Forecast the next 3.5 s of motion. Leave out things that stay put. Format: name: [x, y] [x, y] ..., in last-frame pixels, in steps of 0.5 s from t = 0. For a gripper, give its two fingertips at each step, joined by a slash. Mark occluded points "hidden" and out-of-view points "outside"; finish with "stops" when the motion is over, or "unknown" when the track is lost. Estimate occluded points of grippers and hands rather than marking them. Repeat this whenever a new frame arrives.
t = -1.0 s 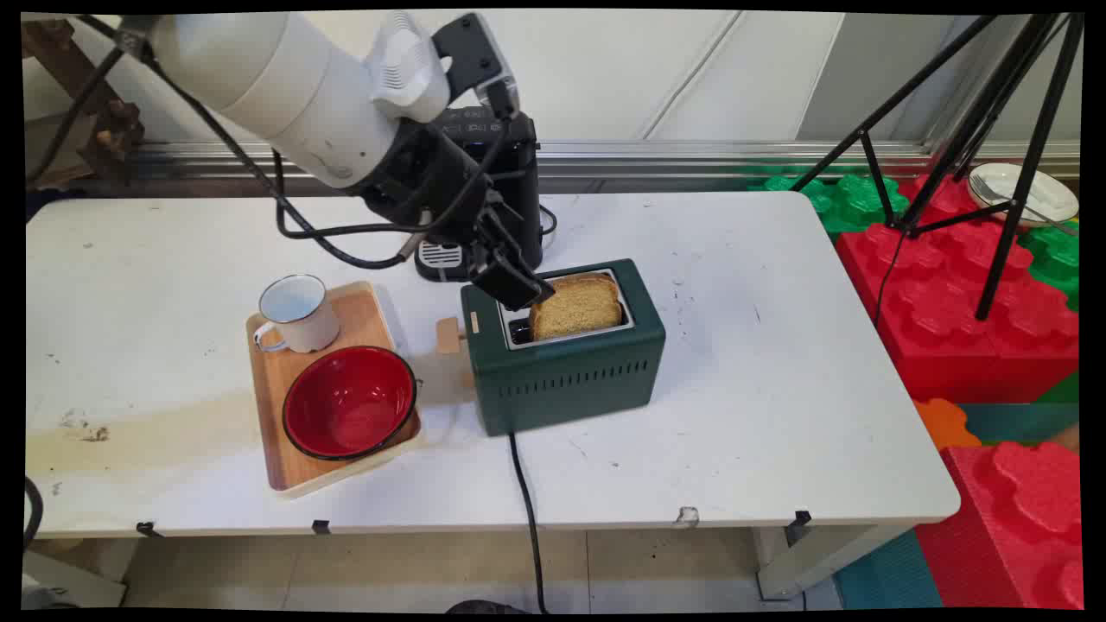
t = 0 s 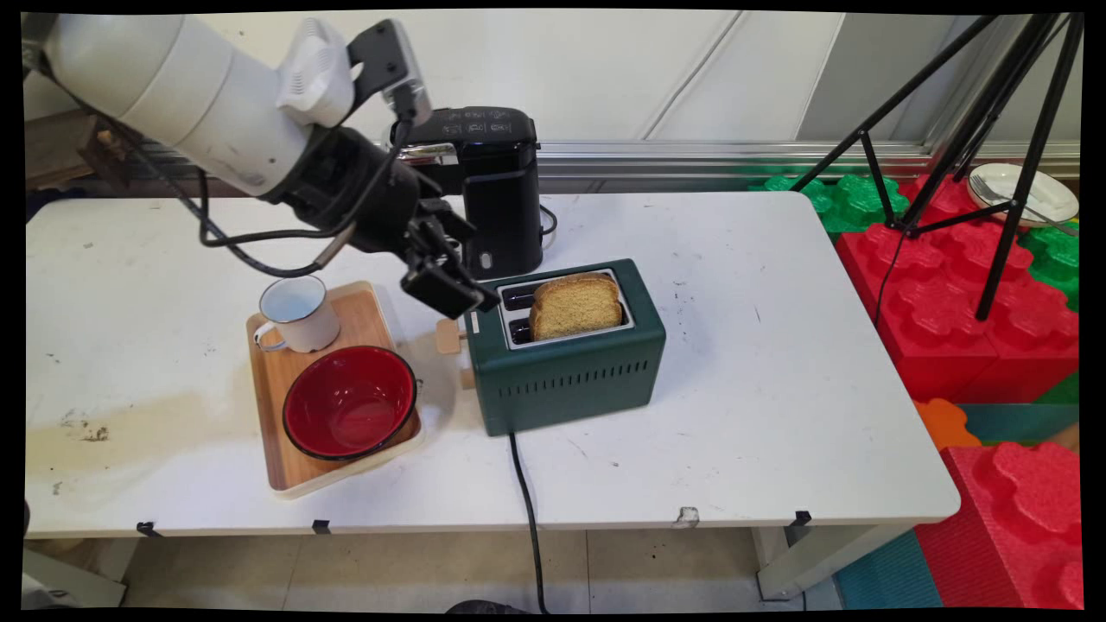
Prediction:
black robot gripper: [493, 301]/[473, 232] [475, 314]/[457, 243] [463, 307]/[453, 275] [457, 311]/[451, 291] [452, 317]/[449, 304] [448, 323]/[448, 316] [453, 329]/[453, 322] [455, 338]/[455, 331]

